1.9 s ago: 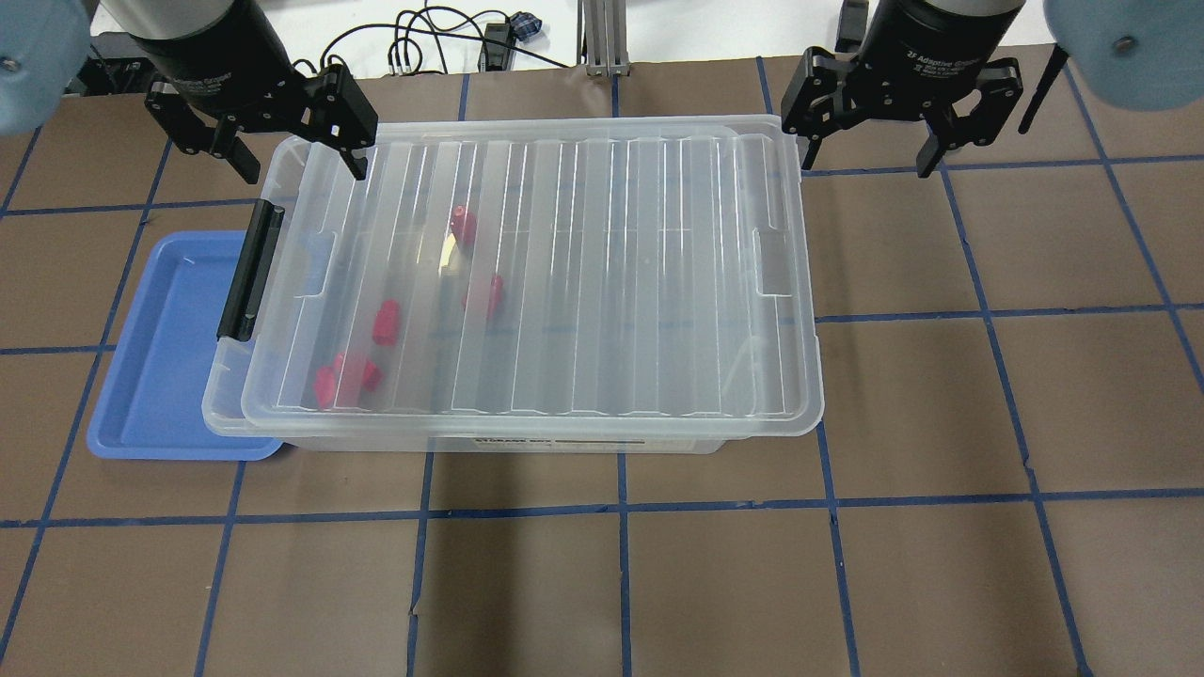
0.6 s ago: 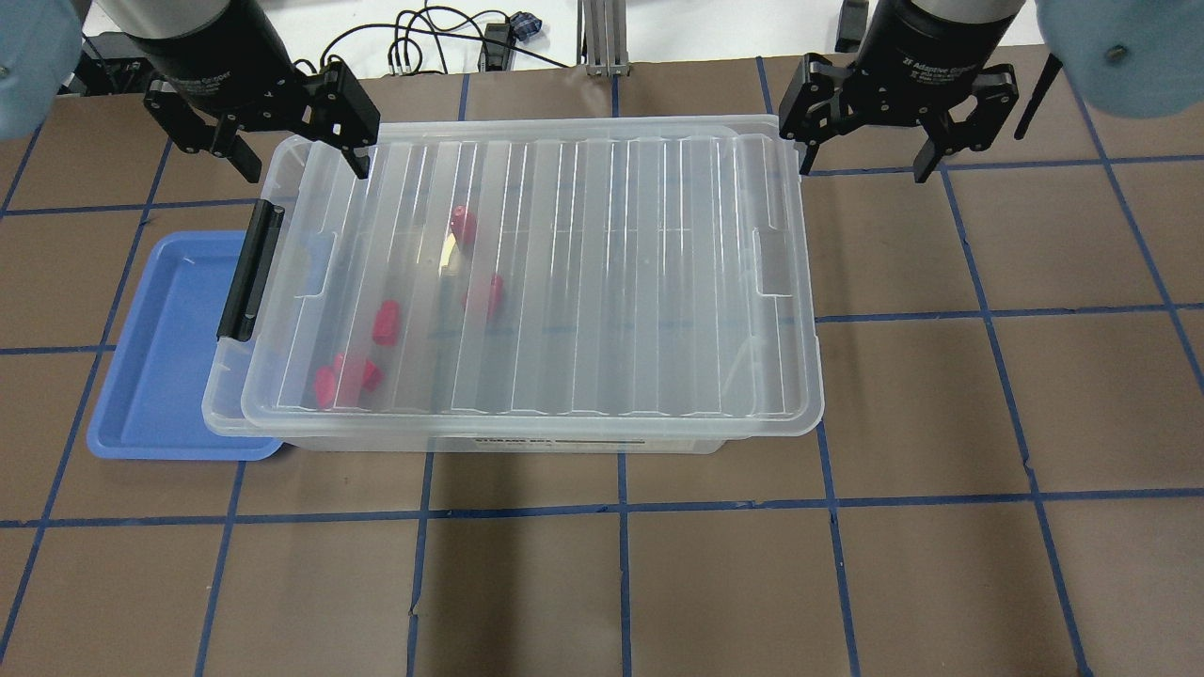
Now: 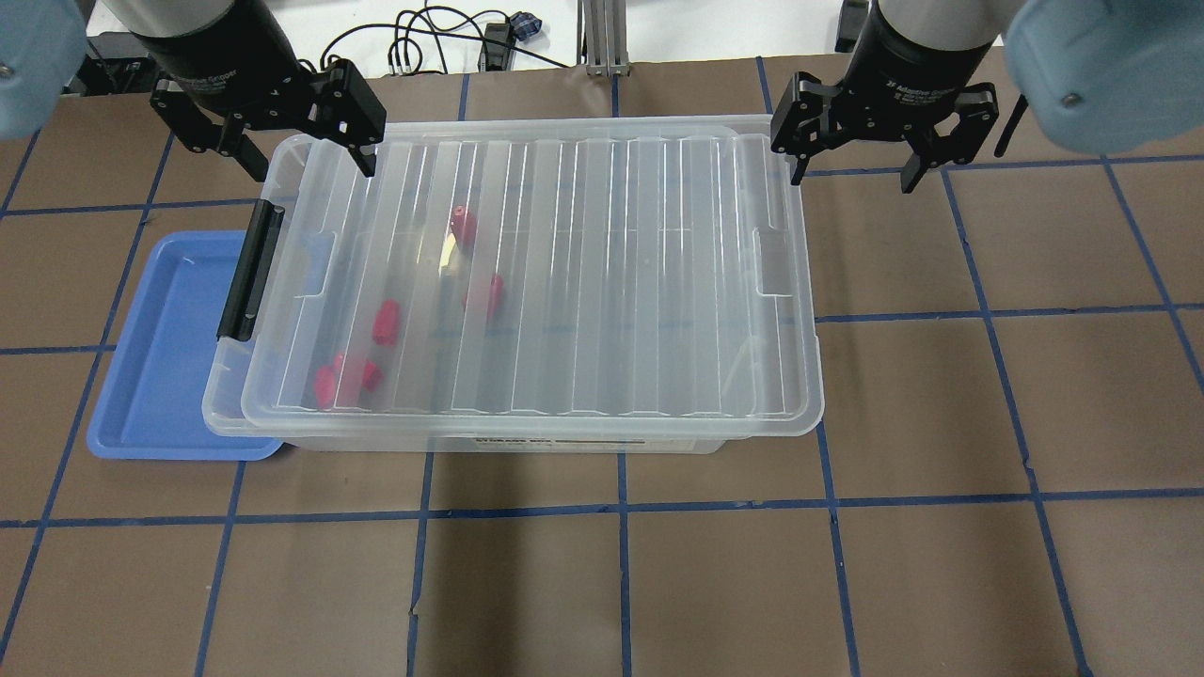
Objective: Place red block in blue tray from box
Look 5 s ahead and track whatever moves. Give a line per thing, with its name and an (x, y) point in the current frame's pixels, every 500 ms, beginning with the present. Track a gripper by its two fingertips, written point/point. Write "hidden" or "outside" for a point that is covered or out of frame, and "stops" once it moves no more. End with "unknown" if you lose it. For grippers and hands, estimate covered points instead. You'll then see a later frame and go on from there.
clear plastic lid: (542, 271) (542, 271) (542, 271) (568, 270) (618, 267) (702, 265) (733, 263) stops
robot's left gripper: (269, 174)/(368, 168) (268, 179)/(367, 174) (267, 182)/(366, 177) (264, 178)/(364, 172) (264, 177)/(363, 172) (264, 181)/(364, 177) (266, 182)/(366, 178) (270, 197)/(368, 193) (288, 225)/(379, 222) (326, 250)/(403, 251) (328, 277)/(399, 275)
robot's right gripper: (800, 176)/(900, 184) (782, 216)/(871, 223) (771, 248)/(851, 252) (791, 252)/(872, 251) (861, 243)/(947, 239) (948, 236)/(1039, 239) (984, 233)/(1077, 239) (995, 223)/(1092, 228) (885, 166)/(981, 167) (848, 186)/(949, 197) (876, 188)/(981, 197)

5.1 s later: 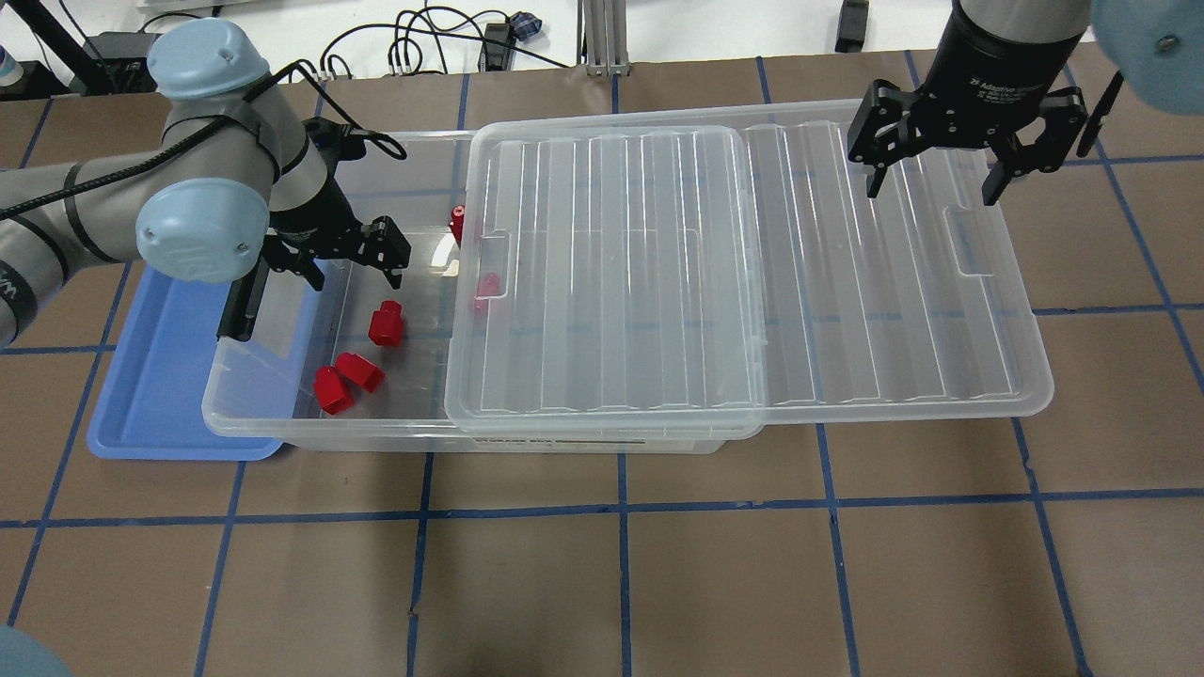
red block: (386, 322) (386, 322) (385, 322) (384, 325) (380, 316) (337, 287) (267, 248) (162, 258) (175, 299) (211, 331) (214, 333)
robot's left gripper: (326, 284)/(397, 281) (341, 322)/(409, 314) (351, 325)/(416, 321) (364, 325)/(416, 323) (380, 327)/(404, 326) (367, 278)/(393, 274) (285, 239)/(317, 239) (154, 256)/(183, 259) (171, 304)/(193, 307) (179, 311)/(211, 316) (134, 234)/(205, 244)
robot's right gripper: (876, 189)/(982, 197) (876, 194)/(982, 202) (876, 194)/(982, 202) (875, 194)/(980, 202) (875, 191)/(981, 199) (875, 190)/(981, 198) (877, 188)/(982, 196) (944, 184)/(1048, 191) (1041, 214)/(1138, 212) (1061, 283)/(1149, 284) (1045, 281)/(1131, 282)

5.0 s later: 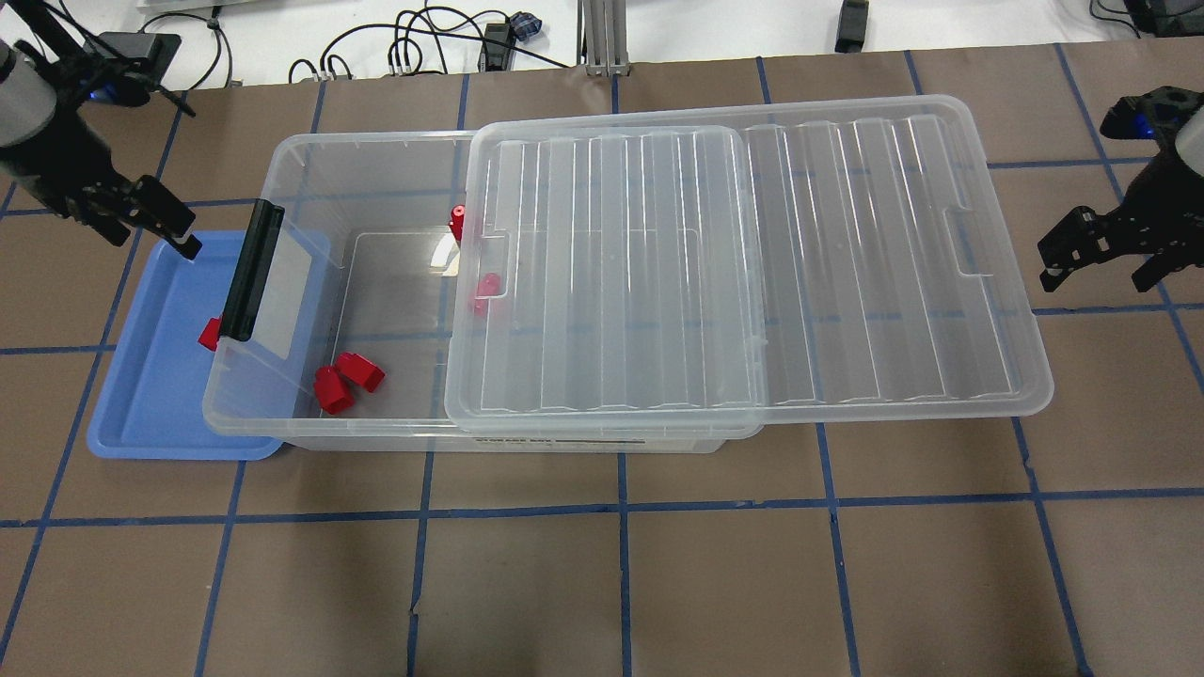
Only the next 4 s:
clear plastic lid: (736, 263) (715, 265) (706, 265) (698, 265) (629, 267) (556, 269) (546, 269) stops
robot's left gripper: (129, 243)/(197, 254) (270, 217)/(366, 216) (294, 223)/(391, 215) (274, 193)/(369, 182) (279, 187)/(373, 177) (275, 215)/(370, 206) (255, 206)/(353, 197) (257, 198)/(355, 190) (246, 200)/(344, 195)
robot's right gripper: (1048, 282)/(1135, 283) (1003, 271)/(1087, 268) (989, 270)/(1071, 266) (976, 264)/(1055, 261) (906, 265)/(983, 257) (833, 262)/(910, 250) (823, 260)/(900, 248) (850, 198)/(938, 189) (866, 171)/(965, 170)

